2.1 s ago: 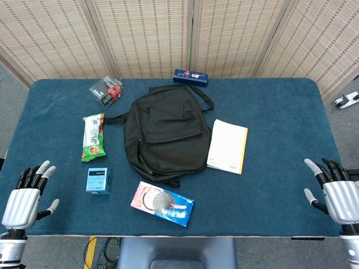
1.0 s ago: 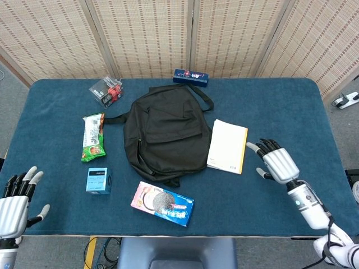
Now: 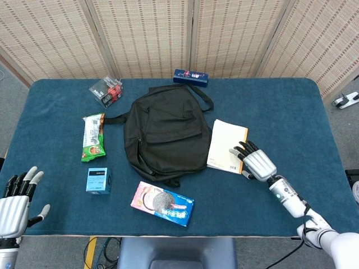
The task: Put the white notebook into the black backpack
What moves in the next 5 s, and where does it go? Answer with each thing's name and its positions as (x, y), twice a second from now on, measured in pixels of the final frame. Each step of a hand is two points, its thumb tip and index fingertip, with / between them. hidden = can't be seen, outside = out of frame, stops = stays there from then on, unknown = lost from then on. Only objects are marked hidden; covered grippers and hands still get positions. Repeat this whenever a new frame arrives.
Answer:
white notebook: (227, 146) (227, 146) (226, 144) (225, 143) (221, 138) (218, 132) (217, 130) (217, 127) (221, 126) (241, 126) (265, 125)
left hand: (49, 205)/(43, 172) (49, 205)/(43, 172) (49, 206)/(43, 173) (48, 206)/(42, 173) (47, 207)/(41, 174) (48, 207)/(41, 174) (49, 206)/(43, 173) (49, 205)/(43, 172) (51, 200)/(46, 166) (79, 181)/(81, 150) (122, 169)/(132, 143)
right hand: (243, 171)/(229, 150) (241, 172)/(227, 151) (238, 171)/(225, 151) (236, 170)/(222, 150) (228, 164)/(216, 145) (224, 154)/(213, 138) (220, 148)/(213, 137) (224, 147)/(221, 139) (230, 141)/(229, 136) (257, 126)/(257, 122) (284, 121)/(284, 116)

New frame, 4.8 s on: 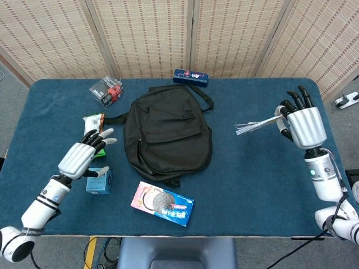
white notebook: (259, 124) (274, 126) (278, 129) (280, 131) (277, 132) (252, 138) (205, 153) (173, 159) (169, 161) (175, 158) (174, 150)
left hand: (108, 168)/(116, 140) (144, 170)/(158, 149) (152, 170)/(166, 148) (158, 165)/(166, 150) (159, 154)/(161, 147) (157, 137)/(155, 132) (154, 122)/(151, 117) (151, 119)/(147, 114) (150, 120)/(146, 115) stops
right hand: (278, 120)/(277, 115) (294, 123)/(293, 118) (297, 125)/(297, 120) (300, 127)/(300, 121) (297, 128)/(297, 123) (272, 134)/(271, 128) (223, 143)/(220, 138) (187, 145)/(184, 141) (181, 149)/(176, 145) (190, 156)/(186, 152) (188, 154)/(184, 150)

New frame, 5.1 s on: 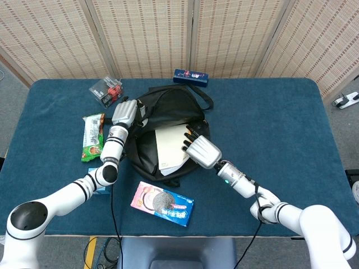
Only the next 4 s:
white notebook: (173, 149) (171, 141) (168, 135) (168, 133) (169, 133) hidden hidden hidden hidden
left hand: (147, 120)/(143, 115) (148, 119)/(144, 114) (147, 121)/(143, 116) (147, 127)/(144, 121) (144, 138)/(144, 126) (121, 146)/(124, 115) (81, 155)/(79, 122) (50, 178)/(44, 147) (40, 195)/(32, 164)
right hand: (187, 153)/(183, 149) (182, 147)/(178, 142) (178, 144)/(174, 138) (189, 147)/(175, 132) (219, 156)/(199, 132) (249, 157)/(234, 131) (278, 160)/(271, 142) (297, 173)/(293, 155) (306, 181)/(302, 163)

